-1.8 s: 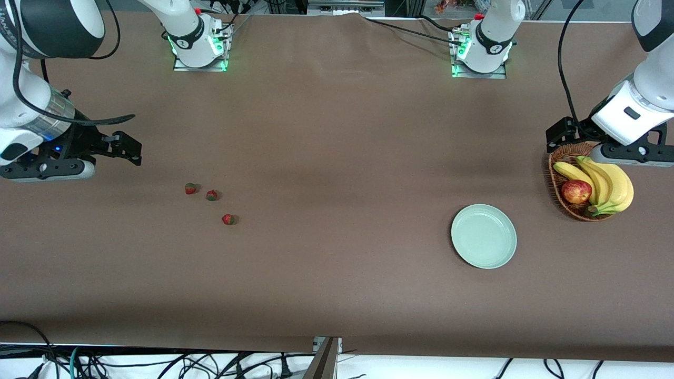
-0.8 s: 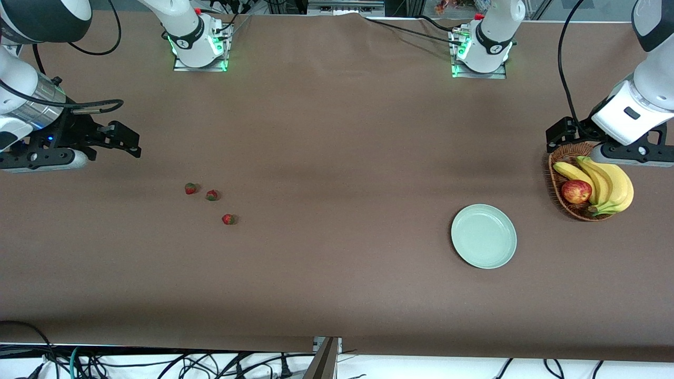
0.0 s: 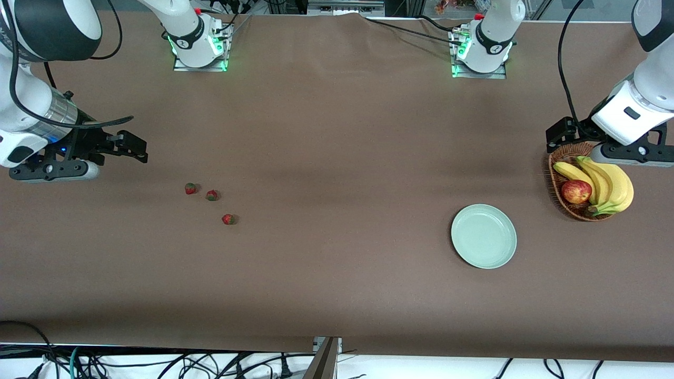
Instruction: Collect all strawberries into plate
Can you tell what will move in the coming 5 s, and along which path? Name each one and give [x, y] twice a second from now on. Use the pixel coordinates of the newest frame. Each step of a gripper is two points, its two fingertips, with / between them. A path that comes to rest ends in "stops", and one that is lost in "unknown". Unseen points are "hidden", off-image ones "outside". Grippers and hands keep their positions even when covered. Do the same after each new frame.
robot's left gripper: [549, 149]/[592, 152] [548, 149]/[591, 152] [544, 145]/[586, 149] [518, 158]/[556, 163] [500, 154]/[535, 162] [508, 149]/[546, 157] [534, 161]/[573, 166] [523, 172]/[560, 177] [523, 183]/[558, 187] [515, 188]/[547, 193] [511, 189]/[544, 193]
robot's right gripper: [105, 162]/[144, 160] [105, 162]/[144, 159] [117, 163]/[155, 161] [144, 173]/[179, 171] [177, 191]/[207, 188] [190, 195]/[217, 192] [196, 195]/[218, 193] [198, 194]/[219, 192] [204, 193]/[217, 192] [205, 195]/[214, 194] [216, 194]/[225, 194]

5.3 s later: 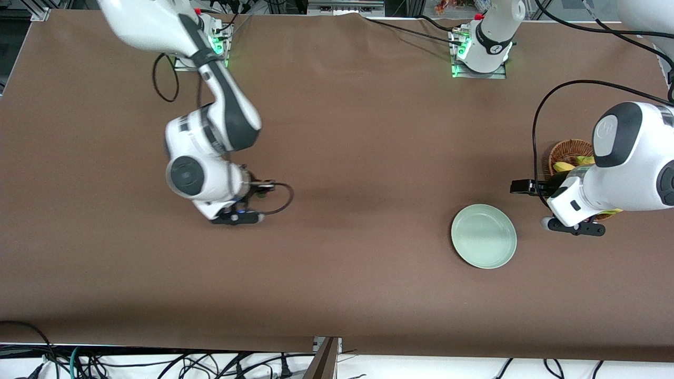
robot's left gripper: [513, 189]/[545, 193] [510, 190]/[541, 194] [503, 199]/[533, 203] [504, 204]/[533, 207] [503, 205]/[533, 208] [488, 204]/[518, 207] [420, 204]/[449, 202] [366, 193]/[392, 188] [372, 188]/[389, 185] [377, 187]/[386, 186] [430, 211]/[441, 211]
robot's right gripper: [259, 189]/[269, 188] [344, 180]/[353, 181] [370, 177]/[379, 179] [382, 171]/[390, 172] [370, 177]/[388, 180] [338, 192]/[366, 193] [255, 213]/[286, 209] [219, 217]/[248, 212] [219, 213]/[244, 209] [217, 215]/[237, 212] [216, 219]/[233, 217]

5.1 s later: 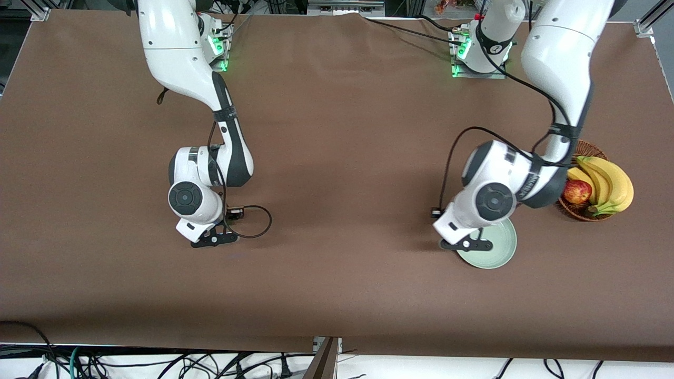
small red strawberry: [229, 219] hidden hidden hidden hidden [374, 194] [374, 194] [374, 194] hidden hidden hidden
robot's left gripper: [444, 216]/[455, 217] [463, 231]/[474, 237] [459, 227]/[486, 242] [484, 228]/[513, 241] [483, 226]/[513, 238] [476, 222]/[505, 232] [425, 215]/[454, 212] [365, 200]/[391, 190] [363, 201]/[387, 191] [366, 195]/[376, 191] [384, 207]/[393, 203]
robot's right gripper: [218, 219]/[235, 217] [224, 220]/[235, 219] [264, 212]/[275, 212] [331, 191]/[341, 192] [377, 187]/[386, 189] [356, 198]/[375, 203] [287, 212]/[310, 213] [196, 215]/[219, 210] [164, 201]/[186, 197] [173, 192]/[194, 187] [177, 191]/[194, 188]

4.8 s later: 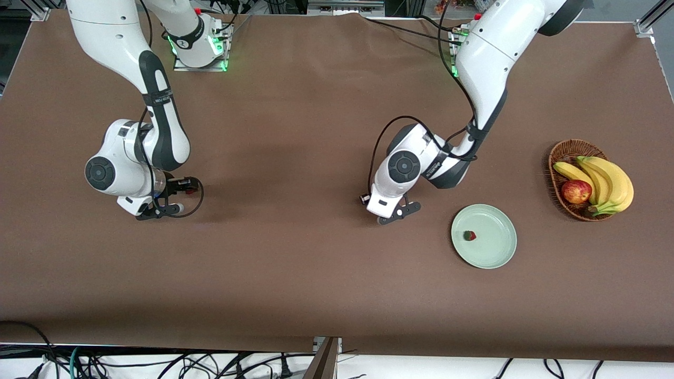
small red strawberry: [191, 188] [191, 188] [191, 188] hidden hidden hidden hidden hidden [377, 201] hidden hidden
robot's left gripper: [372, 200]/[381, 197] [421, 216]/[431, 214] [464, 224]/[474, 226] [479, 225]/[489, 229] [472, 225]/[499, 236] [477, 224]/[507, 235] [457, 221]/[488, 226] [453, 220]/[483, 224] [441, 217]/[471, 218] [388, 213]/[416, 208] [363, 205]/[389, 199]
robot's right gripper: [175, 191]/[195, 187] [178, 191]/[194, 188] [188, 192]/[197, 190] [190, 197]/[199, 195] [224, 199]/[233, 198] [297, 200]/[306, 200] [365, 196]/[373, 198] [373, 200]/[386, 205] [359, 203]/[374, 211] [312, 204]/[334, 212] [203, 165]/[233, 164]

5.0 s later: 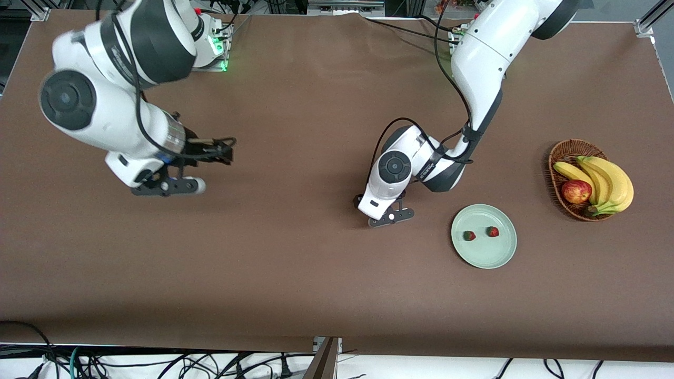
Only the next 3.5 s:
robot's left gripper: [363, 205]/[389, 198] [371, 203]/[385, 200] [388, 212]/[399, 209] [444, 225]/[457, 225] [475, 225]/[491, 227] [473, 204]/[505, 211] [503, 198]/[543, 205] [524, 168]/[567, 171]
robot's right gripper: [198, 163]/[228, 162] [139, 133]/[171, 126] [111, 131]/[148, 122] [84, 117]/[123, 106] [79, 119]/[120, 108] [76, 126]/[118, 116] [72, 129]/[115, 121] [72, 130]/[115, 123]

